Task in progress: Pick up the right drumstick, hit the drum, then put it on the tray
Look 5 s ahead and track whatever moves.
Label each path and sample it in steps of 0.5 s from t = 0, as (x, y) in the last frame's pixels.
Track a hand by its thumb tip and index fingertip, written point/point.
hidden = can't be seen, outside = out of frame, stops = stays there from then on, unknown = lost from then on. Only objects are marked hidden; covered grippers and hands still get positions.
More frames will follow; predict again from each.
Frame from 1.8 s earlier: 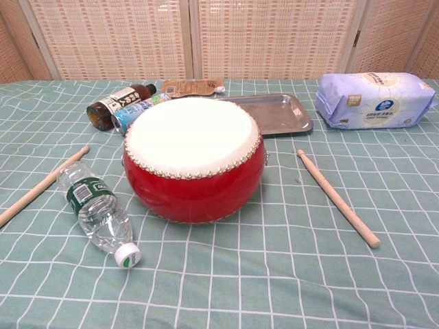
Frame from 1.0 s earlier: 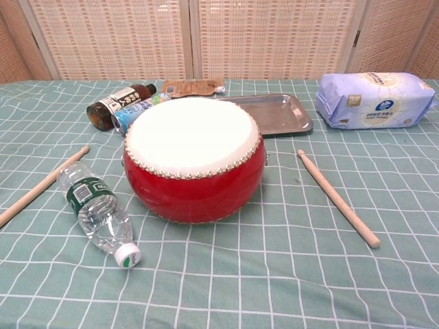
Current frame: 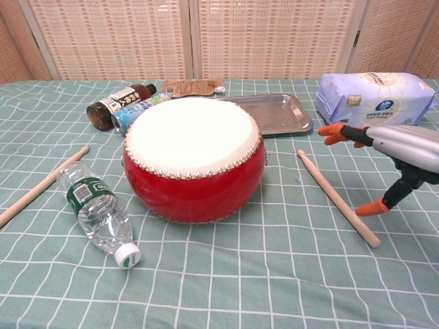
wooden drumstick: (338, 199) (338, 199) (349, 187) (356, 181) (357, 180) (357, 181) (350, 188) (347, 191) stops
robot hand with orange fingertips: (357, 212)/(319, 132) (339, 220)/(305, 146) (365, 202)/(339, 133) (369, 179)/(350, 133) (347, 154)/(335, 144) (333, 152)/(326, 158) (326, 167)/(319, 172) (327, 180)/(327, 163) (321, 188)/(322, 170) (317, 194)/(313, 177) (315, 195)/(311, 181)

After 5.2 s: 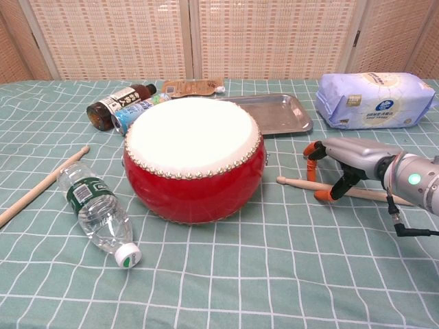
wooden drumstick: (347, 191) (345, 178) (337, 132) (335, 113) (330, 124) (328, 135) (325, 134) (323, 134) (328, 138) (326, 139) (316, 139)
robot hand with orange fingertips: (315, 195)/(311, 182) (316, 180)/(312, 171) (329, 120)/(327, 104) (337, 93)/(331, 85) (332, 93)/(319, 88) (325, 107)/(308, 101) (320, 129)/(302, 121) (310, 152)/(307, 144) (297, 166)/(321, 160) (288, 181)/(329, 171) (278, 180)/(323, 173)

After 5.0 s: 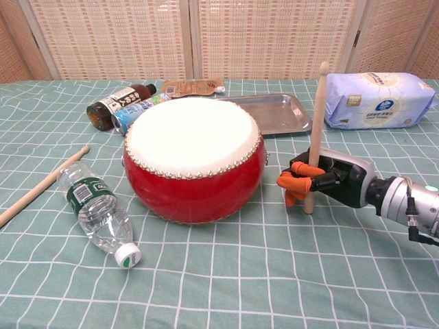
wooden drumstick: (316, 139) (313, 140) (307, 139) (335, 109) (325, 58) (289, 70) (278, 76) (272, 67) (265, 64) (268, 78) (262, 70)
robot hand with orange fingertips: (278, 180)/(323, 173) (284, 165)/(323, 169) (282, 167)/(322, 169) (307, 126)/(353, 121) (306, 77)/(344, 65) (280, 87)/(305, 74) (272, 90)/(293, 80) (264, 83)/(285, 73) (257, 80)/(279, 71) (265, 90)/(283, 83) (253, 84)/(274, 76)

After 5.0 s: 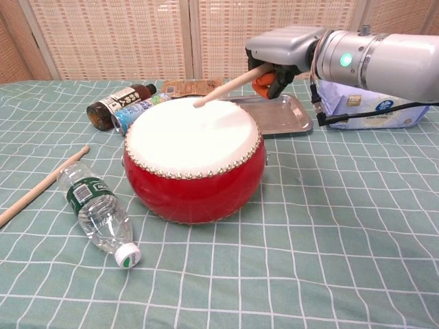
wooden drumstick: (262, 70) (257, 56) (258, 74) (252, 59) (257, 74) (258, 68) (266, 69) (268, 53) (259, 64) (257, 85) (247, 116)
robot hand with orange fingertips: (253, 84)/(274, 76) (249, 70)/(272, 63) (253, 85)/(273, 79) (245, 73)/(267, 67) (250, 87)/(271, 81) (251, 81)/(274, 75) (262, 83)/(281, 77) (264, 69)/(281, 61) (254, 80)/(265, 72) (254, 97)/(258, 84) (256, 111)/(249, 77)

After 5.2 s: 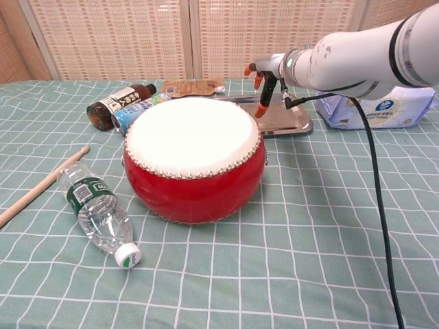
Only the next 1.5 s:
robot hand with orange fingertips: (257, 116)/(246, 74) (277, 90)/(267, 47) (361, 84)/(346, 28) outside

